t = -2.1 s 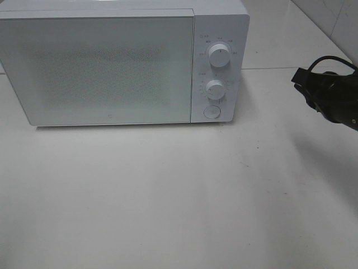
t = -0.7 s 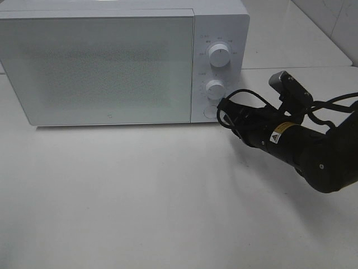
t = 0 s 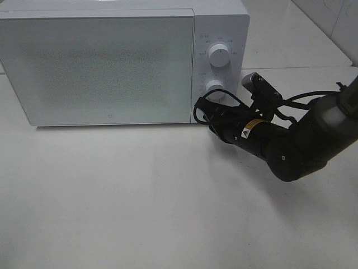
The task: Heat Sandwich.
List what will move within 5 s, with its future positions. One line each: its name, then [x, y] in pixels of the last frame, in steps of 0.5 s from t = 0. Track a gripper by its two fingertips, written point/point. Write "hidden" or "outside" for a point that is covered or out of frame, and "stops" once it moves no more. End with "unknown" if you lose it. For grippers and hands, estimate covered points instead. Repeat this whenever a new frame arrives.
white microwave door: [102, 69] [102, 69] [102, 69] [98, 76] [90, 92] [76, 109] [38, 141] [33, 146] stops
black robot gripper: [213, 115]/[215, 117] [210, 113]/[213, 115] [210, 113]/[213, 115] [210, 112]/[213, 115] [210, 112]/[213, 114] [210, 112]/[213, 114] [210, 112]/[213, 114] [211, 112]/[213, 114] [213, 112]/[215, 115] [223, 111]/[226, 114] [239, 114]/[241, 116]

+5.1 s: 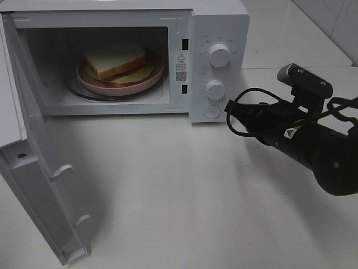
black robot gripper: [242, 115]/[244, 117] [253, 120]/[255, 124] [265, 127]/[267, 131] [292, 113]/[295, 116] [347, 101]/[350, 106] outside outside outside outside outside outside

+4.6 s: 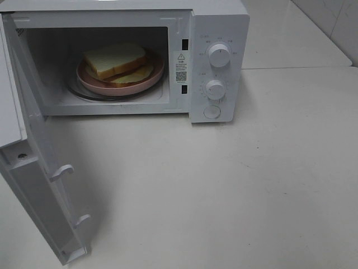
black robot gripper: outside outside outside outside outside outside [337, 140]/[344, 164] [291, 90]/[307, 111] [222, 104]/[230, 126] [183, 105]/[188, 127] [163, 97]/[167, 120]

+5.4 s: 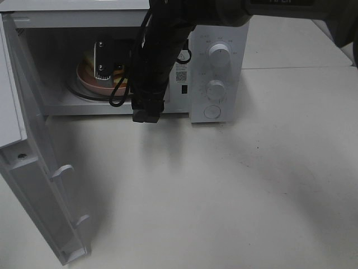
black robot gripper: [148, 92]/[152, 117] [143, 83]/[147, 106] [140, 77]/[144, 99] [138, 76]/[142, 98] [135, 76]/[136, 98] [134, 77]/[135, 98] [134, 81]/[135, 97] [133, 86]/[134, 94] [134, 87]/[134, 94] [131, 89]/[131, 95] [127, 91]/[127, 98]

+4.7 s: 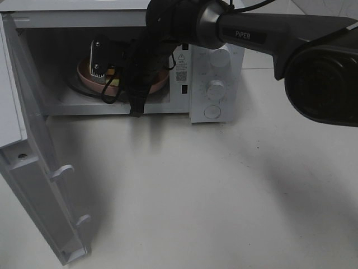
pink plate with sandwich: [123, 72] [122, 73] [120, 75] [115, 77] [122, 89] [142, 100] [169, 118] [198, 135] [236, 146] [285, 142] [337, 127]
black robot gripper: [129, 90]/[130, 96] [125, 92]/[125, 99] [123, 94]/[123, 101] [119, 98]/[120, 105] [129, 111]/[130, 118] [150, 123]/[150, 132] [180, 145]/[181, 154] [218, 165]/[219, 175] [262, 177]/[263, 186] [294, 170]/[293, 179] [327, 149]/[325, 156]

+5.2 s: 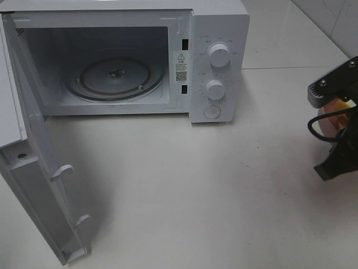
pink plate with sandwich: [357, 120] [357, 128] [357, 151] [357, 163] stops
black robot gripper: [343, 138]/[342, 146] [357, 136]/[357, 143] [341, 153]/[340, 160] [332, 155]/[329, 161] [333, 146]/[322, 160] [339, 95]/[335, 112] [356, 59]/[348, 78] [357, 78]/[354, 96] outside outside outside

